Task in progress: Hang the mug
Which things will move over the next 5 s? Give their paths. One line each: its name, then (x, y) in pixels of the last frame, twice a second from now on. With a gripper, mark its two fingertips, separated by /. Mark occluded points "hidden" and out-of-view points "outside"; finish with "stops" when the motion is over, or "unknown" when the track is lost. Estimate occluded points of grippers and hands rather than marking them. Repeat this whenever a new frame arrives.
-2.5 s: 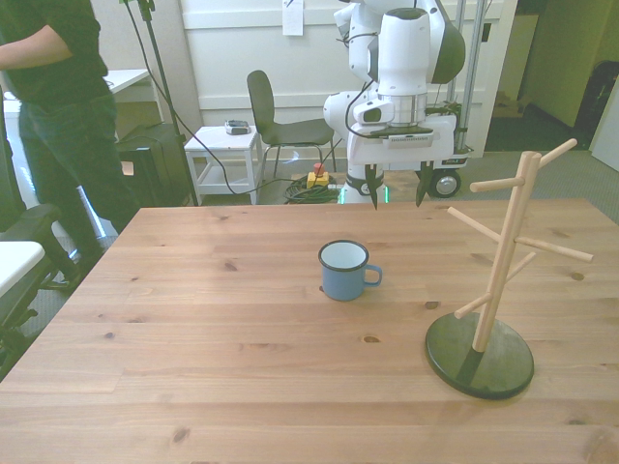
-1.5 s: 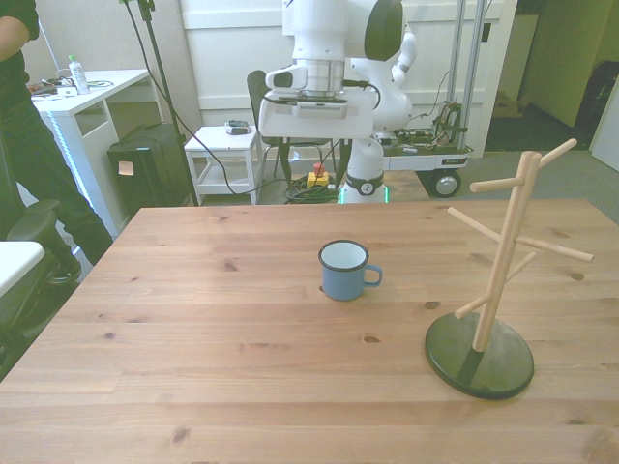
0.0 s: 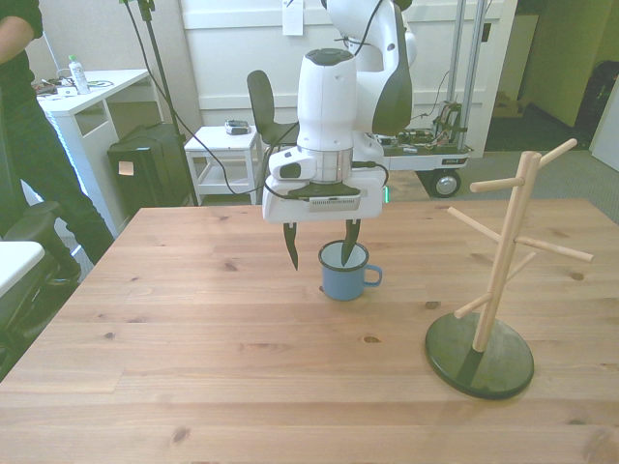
blue enamel mug: (346, 271) (346, 271) (346, 271) (346, 271) (328, 234) (304, 188) (287, 153) (271, 137) (263, 142) (279, 143) (295, 147)
robot gripper: (297, 270)/(343, 266) (297, 280)/(344, 277) (305, 279)/(337, 278) (316, 283)/(329, 282) (301, 243)/(311, 241) (279, 194)/(287, 193) (260, 157)/(270, 157) (245, 137)/(256, 137) (241, 143)/(251, 142) (261, 145)/(270, 143) (276, 148)/(283, 146)

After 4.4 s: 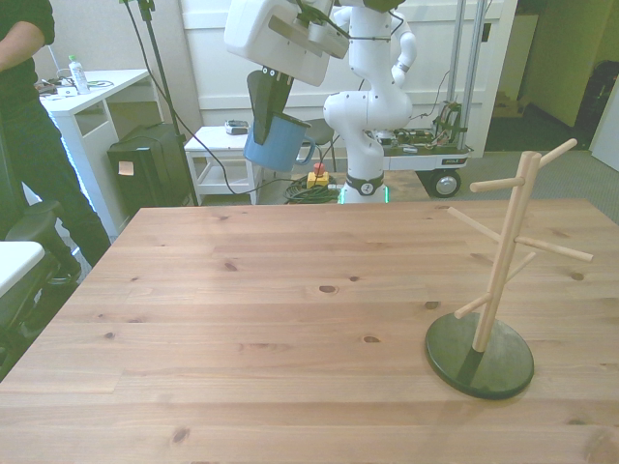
blue enamel mug: (277, 143) (289, 145) (317, 153) (345, 160) (372, 168) (386, 184) (401, 194) (414, 206) (427, 218) (437, 226) (440, 230)
robot gripper: (259, 145)/(268, 143) (270, 146)/(278, 144) (301, 157)/(307, 154) (332, 167)/(337, 164) (363, 178)/(367, 174) (377, 195)/(380, 190) (396, 207)/(398, 202) (409, 219)/(410, 214) (422, 232)/(423, 226) (431, 241)/(432, 235) (432, 244)/(433, 238)

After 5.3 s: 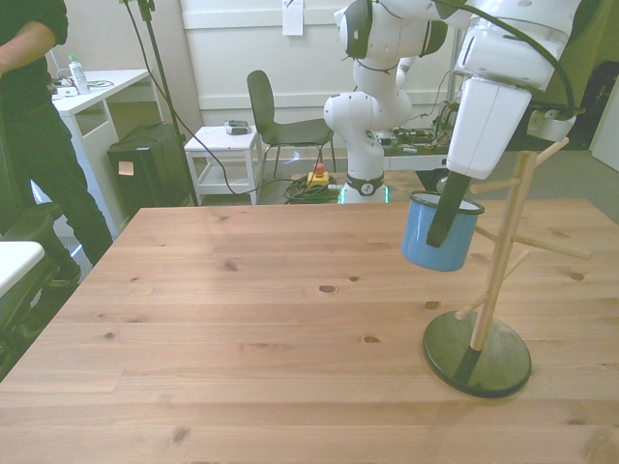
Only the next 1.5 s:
blue enamel mug: (440, 231) (447, 267) (453, 260) (453, 263)
robot gripper: (432, 246)/(433, 239) (427, 241)/(428, 220) (415, 220)/(421, 194) (389, 146)/(409, 141)

